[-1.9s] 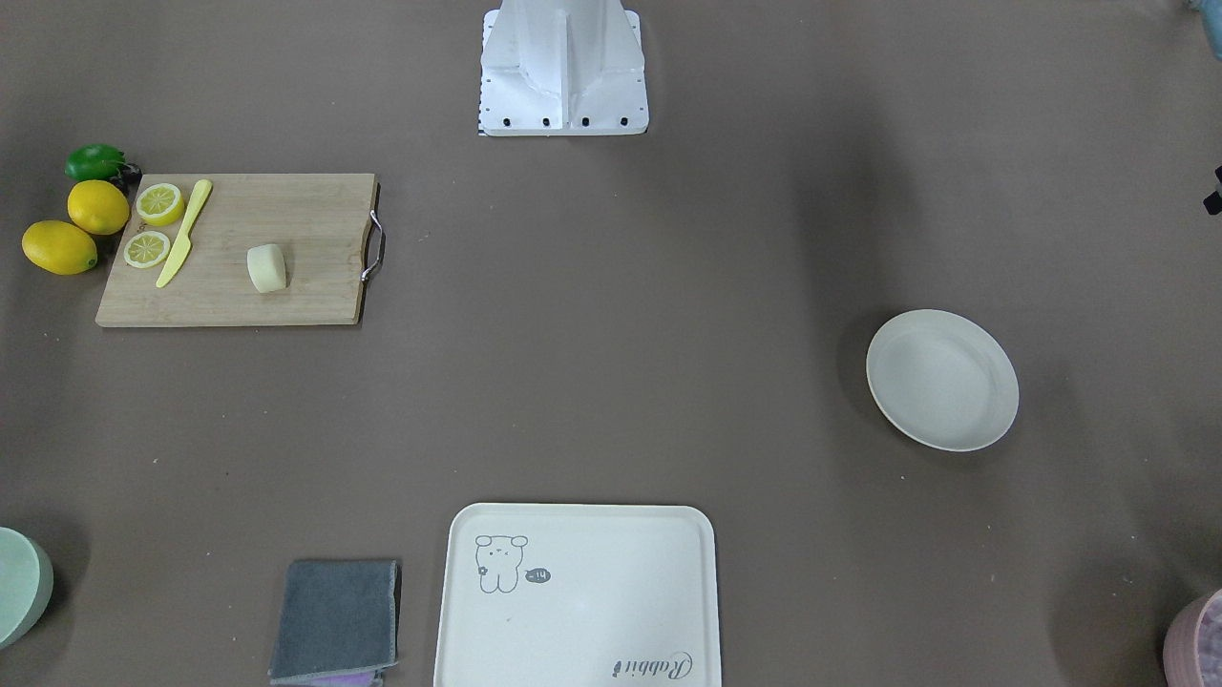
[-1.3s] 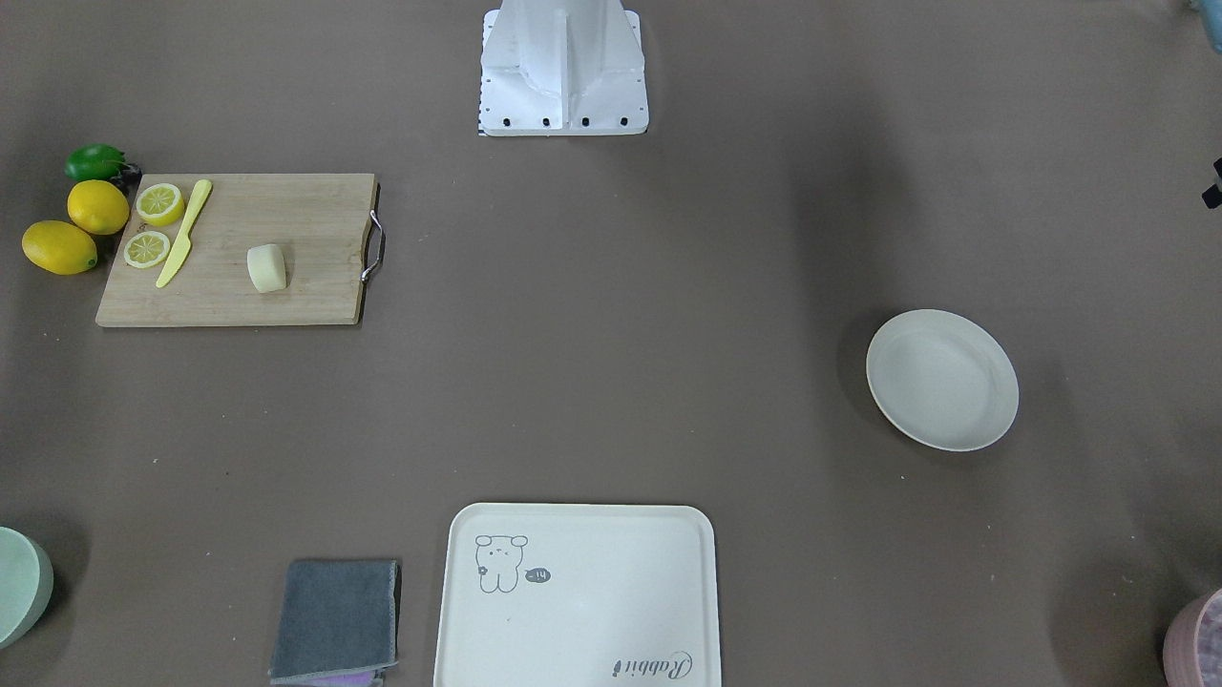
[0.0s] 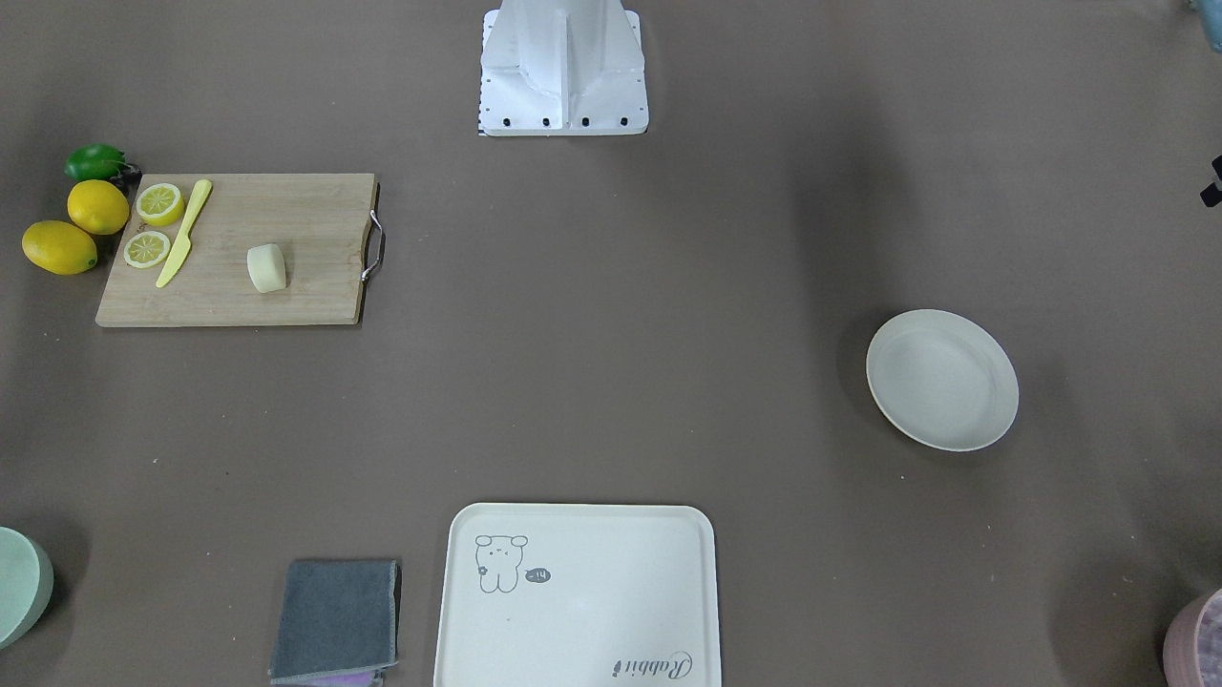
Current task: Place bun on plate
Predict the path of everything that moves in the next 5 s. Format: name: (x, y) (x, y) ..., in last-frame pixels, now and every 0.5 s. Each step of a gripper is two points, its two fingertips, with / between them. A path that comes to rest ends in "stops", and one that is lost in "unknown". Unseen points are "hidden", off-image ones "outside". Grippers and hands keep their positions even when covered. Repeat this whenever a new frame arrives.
round white plate: (941, 380) (941, 380) (941, 380) (941, 380) (941, 380) (939, 379) (936, 378) (902, 379) (786, 369) (663, 351) (573, 334)
robot's left gripper: outside/(1209, 202) outside/(1208, 204) outside/(1204, 210) (1215, 268)/(1147, 266) (1114, 351)/(1052, 348) (1042, 372)/(987, 369) (1003, 381)/(993, 380) (979, 377)/(975, 377) (875, 355)/(872, 355) (708, 335)/(705, 335) (637, 315)/(635, 315)
robot's right gripper: outside outside outside outside outside outside outside outside (14, 247)/outside (175, 236)/(98, 253) (266, 237)/(194, 252)

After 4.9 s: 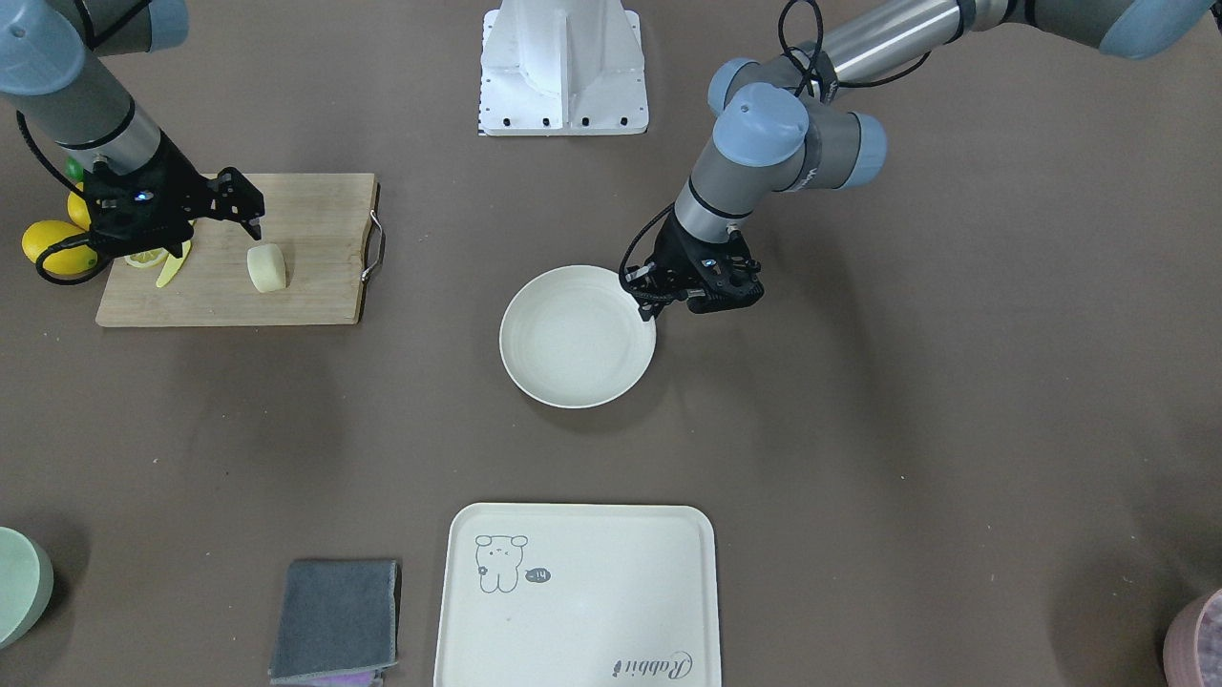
round white plate: (578, 336) (558, 329) stops
pale steamed bun: (267, 267) (267, 267) (267, 267) (272, 268) (295, 269) (317, 271) (355, 277) (477, 303) (544, 321) (551, 330) (557, 339)
robot's left gripper: (649, 316)/(646, 317) (624, 309)/(622, 310) (626, 305)/(614, 306) (651, 300)/(600, 305) (655, 298)/(598, 304) (657, 298)/(600, 305) (737, 320)/(679, 326) (874, 338)/(815, 339) (947, 342)/(886, 340) stops
robot's right gripper: (254, 237)/(181, 252) (285, 248)/(215, 263) (293, 258)/(227, 272) (288, 264)/(241, 274) (284, 266)/(258, 271) (299, 266)/(281, 271) (370, 269)/(351, 274) (508, 294)/(488, 297) (566, 332)/(547, 334) (568, 338)/(547, 340) (581, 333)/(529, 336)

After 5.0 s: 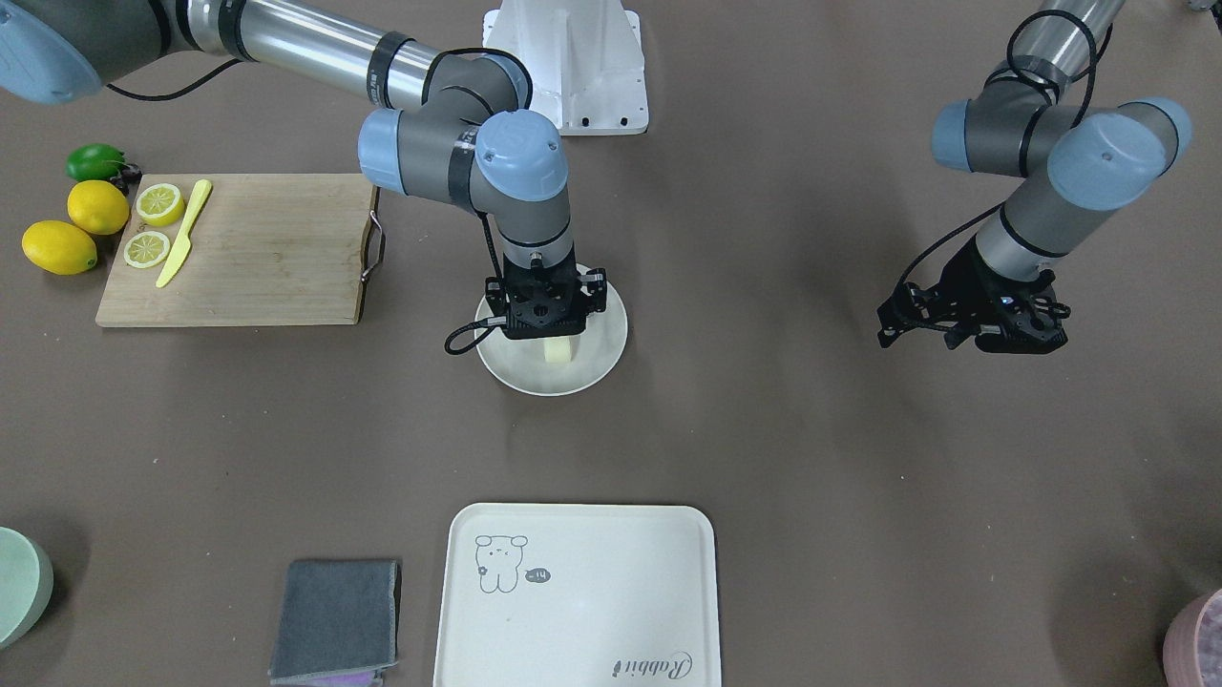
robot's left gripper: (944, 344)/(883, 342) (1005, 349)/(942, 345) (1210, 334)/(1133, 322) outside outside outside outside outside outside outside outside/(1198, 230)
robot's right gripper: (581, 332)/(529, 336) (495, 322)/(422, 325) (195, 330)/(106, 345) outside outside outside outside outside outside outside outside

